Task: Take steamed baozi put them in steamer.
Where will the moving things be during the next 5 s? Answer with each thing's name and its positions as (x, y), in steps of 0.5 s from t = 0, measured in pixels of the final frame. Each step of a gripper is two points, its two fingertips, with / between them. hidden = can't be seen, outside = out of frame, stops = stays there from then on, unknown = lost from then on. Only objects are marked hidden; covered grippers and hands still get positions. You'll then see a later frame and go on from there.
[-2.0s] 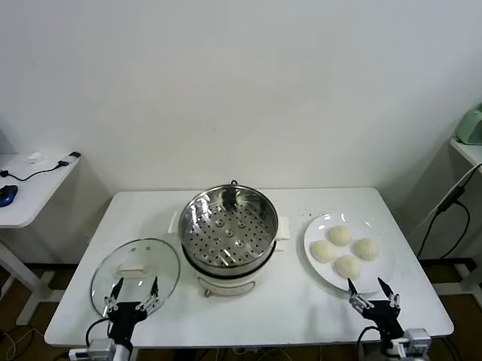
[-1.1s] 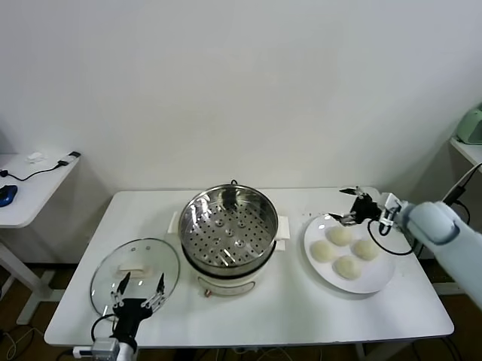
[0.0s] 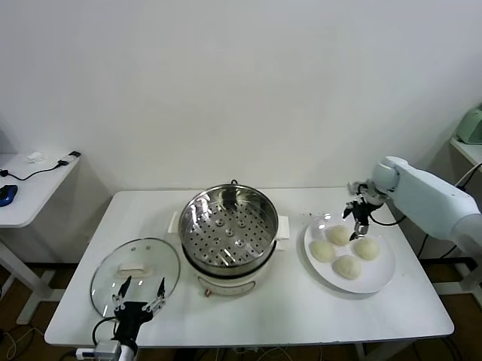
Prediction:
white steamed baozi: (340, 235) (340, 235) (340, 233) (299, 201) (253, 196) (239, 208) (230, 210) stops
robot's left gripper: (131, 276)/(163, 278) (131, 276)/(164, 278) (132, 277)/(165, 279) (136, 273)/(169, 275) (139, 272)/(171, 274) (138, 274)/(171, 277) (137, 273)/(170, 275) (139, 271)/(172, 274) (138, 268)/(171, 270) (136, 271)/(169, 272) (136, 272)/(169, 273)
robot's right gripper: (343, 221)/(349, 243) (341, 225)/(345, 246) (340, 220)/(344, 237) (297, 172)/(308, 190) (239, 199)/(261, 210) (227, 205)/(248, 210) (219, 205)/(244, 211) (235, 188)/(263, 199) (321, 198)/(338, 223) (334, 232)/(340, 258) (328, 238)/(331, 262)

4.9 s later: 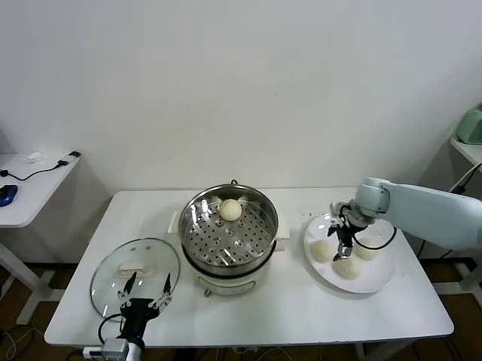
white steamed baozi: (323, 250) (322, 250) (323, 220) (260, 192) (218, 212) (206, 227) stops
robot's left gripper: (136, 272)/(169, 274) (137, 272)/(170, 273) (140, 270)/(173, 272) (143, 264)/(176, 267) (144, 263)/(177, 266) (143, 262)/(176, 265) (145, 260)/(178, 263) (143, 260)/(176, 263) (141, 265)/(174, 267) stops
robot's right gripper: (330, 238)/(334, 262) (325, 242)/(327, 260) (325, 204)/(329, 223) (250, 178)/(253, 199) (216, 209)/(219, 230) (207, 216)/(209, 240) (228, 199)/(233, 225) (328, 203)/(336, 230) (356, 242)/(364, 269) (353, 251)/(359, 278) (348, 255)/(352, 276)

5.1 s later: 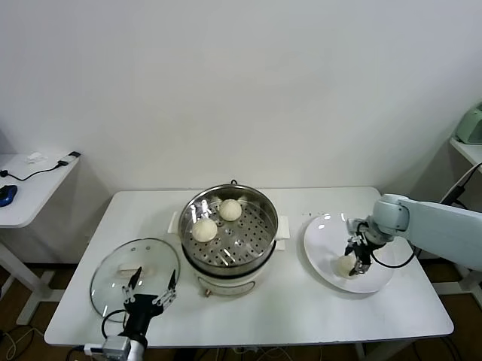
white steamed baozi: (348, 266) (333, 224) (282, 208) (238, 231) (227, 247) (225, 248) stops
white steamed baozi: hidden (366, 248) (366, 248) (366, 248) (366, 248) (366, 248) (366, 248) (366, 248) (366, 248) (366, 246) (359, 229)
robot's right gripper: (348, 257)/(352, 276) (339, 223)/(345, 241) (261, 185)/(279, 199) (222, 236)/(244, 238) (213, 249)/(236, 249) (218, 224)/(249, 228) (314, 180)/(336, 202) (367, 219)/(379, 244) (370, 236)/(378, 260) (365, 238)/(371, 258) (356, 219)/(362, 236)

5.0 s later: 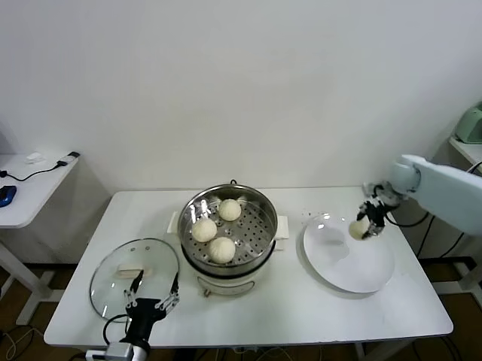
white steamed baozi: (359, 229) (299, 200) (257, 211) (252, 222) (249, 229) stops
robot's left gripper: (143, 271)/(177, 273) (147, 264)/(181, 267) (143, 265)/(177, 267) (142, 262)/(177, 264) (141, 261)/(175, 263) (135, 256)/(170, 257) (132, 253)/(166, 254) (122, 255)/(157, 257) (101, 253)/(136, 258) (114, 262)/(133, 275) (121, 262)/(132, 276)
robot's right gripper: (356, 219)/(362, 236) (288, 184)/(292, 204) (255, 210)/(259, 230) (252, 219)/(255, 239) (245, 208)/(249, 235) (262, 141)/(253, 167) (336, 140)/(314, 158) (363, 200)/(338, 209) (371, 254)/(344, 256) (371, 263)/(343, 264) (373, 264)/(344, 265)

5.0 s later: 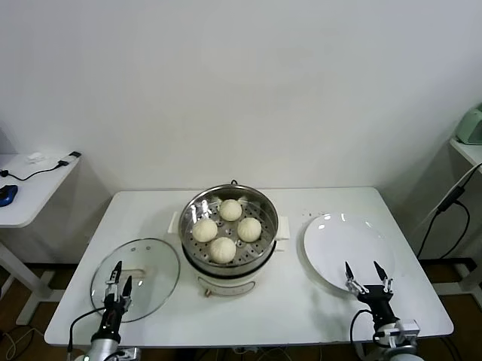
glass lid with white handle: (136, 280) (136, 280) (129, 274) (122, 268) (140, 255) (176, 237) (211, 220) (234, 223) (232, 225) stops
robot's left gripper: (121, 262)/(132, 276) (123, 253)/(131, 267) (124, 260)/(127, 266) (122, 255)/(122, 257) (94, 226)/(95, 228) (132, 203)/(133, 205) (193, 196)/(194, 198) (226, 197)/(226, 199) (224, 201)/(225, 202) (217, 203)/(217, 205) (213, 199)/(220, 213)

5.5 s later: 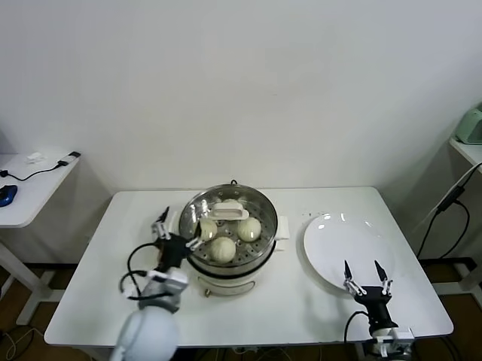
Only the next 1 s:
robot's left gripper: (173, 207)/(203, 222) (132, 228)/(165, 230) (117, 252)/(148, 249)

